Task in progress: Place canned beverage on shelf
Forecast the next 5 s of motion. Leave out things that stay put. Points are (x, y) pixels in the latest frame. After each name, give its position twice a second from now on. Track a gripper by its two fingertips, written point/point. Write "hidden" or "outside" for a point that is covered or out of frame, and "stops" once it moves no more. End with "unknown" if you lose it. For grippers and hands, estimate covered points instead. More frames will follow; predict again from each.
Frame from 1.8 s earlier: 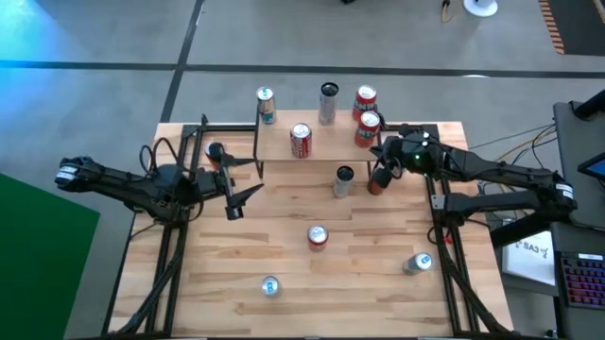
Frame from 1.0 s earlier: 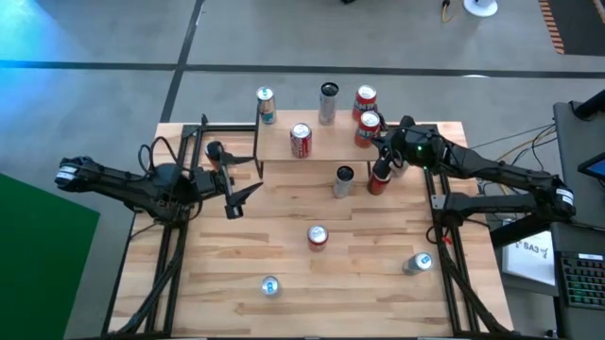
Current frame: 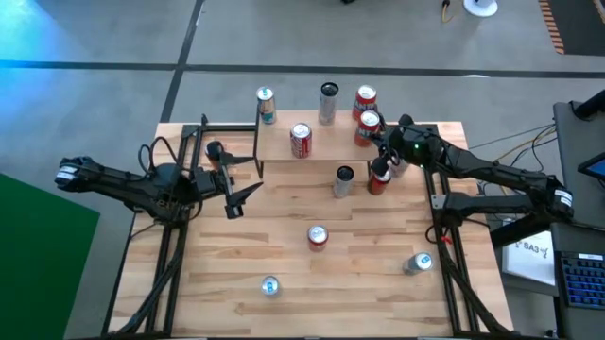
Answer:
robot's left gripper: (257, 159)/(263, 182) (257, 159)/(263, 182) (257, 159)/(263, 182) (257, 159)/(263, 182) (257, 159)/(263, 182) (257, 159)/(263, 182) (257, 159)/(263, 182) (257, 159)/(263, 182) (258, 158)/(265, 181) (255, 150)/(264, 169) (208, 142)/(221, 157)
robot's right gripper: (368, 137)/(368, 137) (364, 136)/(364, 136) (365, 135)/(365, 135) (364, 133)/(365, 133) (365, 130)/(365, 130) (364, 132)/(365, 131) (361, 132)/(361, 132) (361, 132)/(361, 132) (359, 139)/(359, 138) (354, 154)/(354, 154) (358, 154)/(358, 154)

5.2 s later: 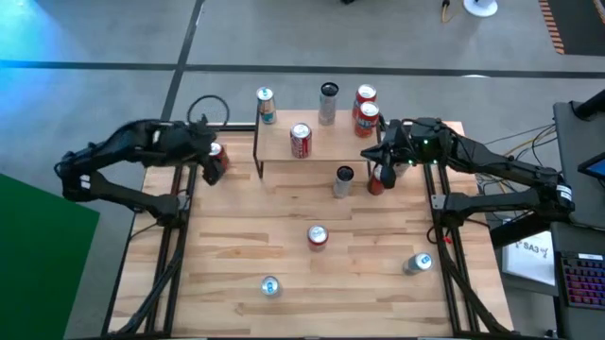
robot's left gripper: (210, 146)/(222, 160) (205, 139)/(215, 153) (204, 135)/(214, 148) (200, 126)/(210, 140) (195, 136)/(208, 154) (203, 138)/(217, 153) (205, 144)/(219, 159) (206, 150)/(218, 164) (207, 151)/(218, 162) (208, 152)/(217, 161) (206, 147)/(219, 161)

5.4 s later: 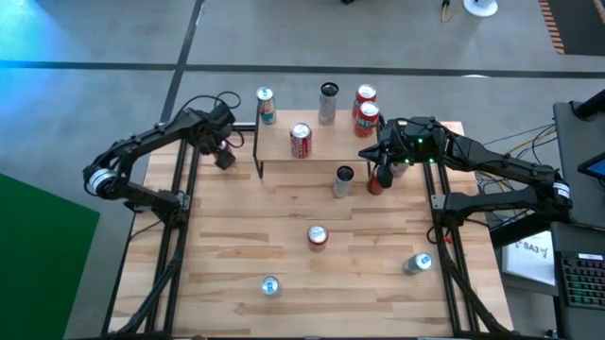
red soda can: (222, 153) (223, 153) (222, 153) (219, 154) (216, 153) (216, 143) (234, 136) (250, 144) (270, 152) (276, 152) (281, 152)
robot's left gripper: (207, 147)/(221, 161) (214, 142)/(228, 157) (214, 138)/(229, 152) (214, 141)/(225, 151) (208, 141)/(221, 151) (207, 130)/(220, 142) (219, 124)/(231, 138) (236, 133)/(246, 148) (255, 137)/(264, 153) (262, 138)/(271, 154) (264, 139)/(273, 154)
robot's right gripper: (358, 154)/(358, 153) (358, 154)/(358, 153) (358, 154)/(358, 153) (358, 154)/(358, 153) (358, 154)/(358, 153) (358, 154)/(358, 153) (356, 150)/(356, 150) (352, 158)/(352, 158) (347, 151)/(348, 151) (333, 149)/(333, 148) (322, 158)/(325, 140)

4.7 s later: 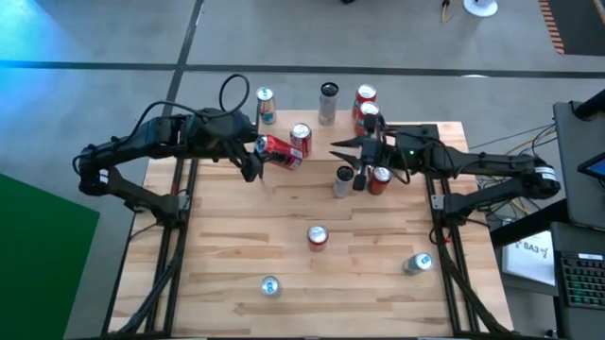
red soda can: (279, 152) (282, 152) (286, 150) (290, 151) (293, 152) (296, 153) (296, 154) (295, 156) (302, 153) (317, 157) (321, 169)
robot's left gripper: (263, 139)/(272, 154) (265, 138)/(275, 154) (269, 137)/(280, 152) (276, 142)/(286, 158) (281, 141)/(291, 158) (281, 141)/(292, 158) (281, 140)/(293, 163) (280, 138)/(292, 162) (265, 127)/(275, 154) (264, 133)/(271, 161) (291, 165)/(287, 197)
robot's right gripper: (329, 150)/(330, 144) (317, 161)/(320, 139) (306, 163)/(309, 139) (299, 167)/(301, 143) (297, 167)/(300, 144) (297, 165)/(300, 145) (298, 166)/(300, 147) (298, 166)/(301, 147) (304, 163)/(307, 144) (319, 168)/(320, 148) (334, 189)/(328, 168)

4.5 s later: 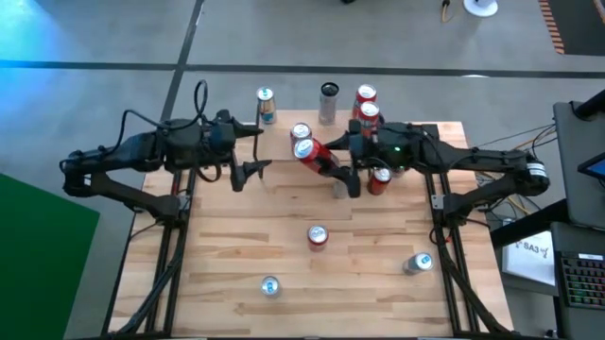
red soda can: (317, 157) (321, 169) (324, 181) (326, 190) (326, 191) (326, 189) (326, 185) (327, 179) (322, 175) (315, 173) (300, 171)
robot's left gripper: (264, 133)/(271, 161) (291, 165)/(287, 197) (307, 169)/(304, 201) (328, 173)/(323, 205) (336, 178)/(330, 207) (335, 180)/(330, 204) (335, 176)/(331, 200) (335, 174)/(332, 198) (332, 168)/(331, 191) (319, 164)/(319, 187) (303, 162)/(305, 185)
robot's right gripper: (319, 168)/(320, 148) (334, 189)/(328, 168) (330, 194)/(323, 171) (333, 201)/(325, 179) (333, 202)/(324, 180) (333, 203)/(323, 179) (330, 198)/(322, 174) (330, 195)/(322, 168) (329, 184)/(324, 156) (327, 175)/(326, 147) (325, 165)/(327, 136)

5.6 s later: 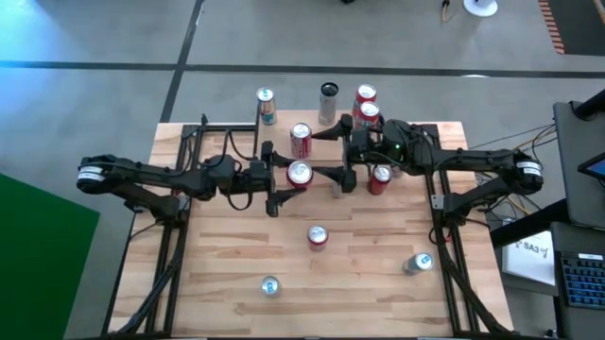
red soda can: (300, 175) (298, 174) (296, 169) (295, 167) (294, 165) (295, 165) (296, 166) (296, 166) (298, 164) (304, 155) (309, 148)
robot's left gripper: (304, 163)/(307, 185) (303, 163)/(306, 185) (299, 160)/(303, 181) (297, 154)/(303, 175) (297, 154)/(303, 175) (297, 153)/(303, 177) (297, 154)/(304, 179) (298, 156)/(304, 185) (290, 156)/(295, 185) (266, 142)/(276, 169) (263, 140)/(273, 167)
robot's right gripper: (311, 168)/(311, 139) (312, 167)/(311, 137) (305, 172)/(303, 142) (291, 176)/(289, 146) (286, 176)/(284, 147) (287, 174)/(284, 153) (287, 173)/(285, 152) (288, 173)/(286, 153) (289, 173)/(287, 152) (295, 166)/(294, 146) (301, 146)/(302, 126)

